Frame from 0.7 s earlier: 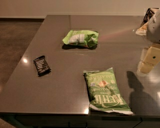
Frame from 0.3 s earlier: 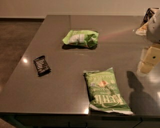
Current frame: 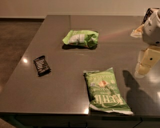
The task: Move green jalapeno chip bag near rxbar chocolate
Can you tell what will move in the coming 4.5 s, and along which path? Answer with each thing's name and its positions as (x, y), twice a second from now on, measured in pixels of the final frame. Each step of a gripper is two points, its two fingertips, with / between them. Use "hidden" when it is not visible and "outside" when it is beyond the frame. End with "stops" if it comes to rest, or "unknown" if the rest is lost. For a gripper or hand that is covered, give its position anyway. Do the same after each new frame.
green jalapeno chip bag: (104, 91) (104, 91) (104, 91) (104, 91) (104, 91) (102, 90) (96, 85) (87, 77) (77, 70) (69, 66)
robot gripper: (131, 35)/(138, 77) (117, 43)/(132, 82) (108, 51)/(128, 87) (101, 60)/(124, 92) (95, 69)/(120, 97) (95, 73)/(111, 92) (93, 70)/(102, 83) (87, 64)/(91, 74) (80, 58)/(83, 67) (73, 55)/(76, 64)

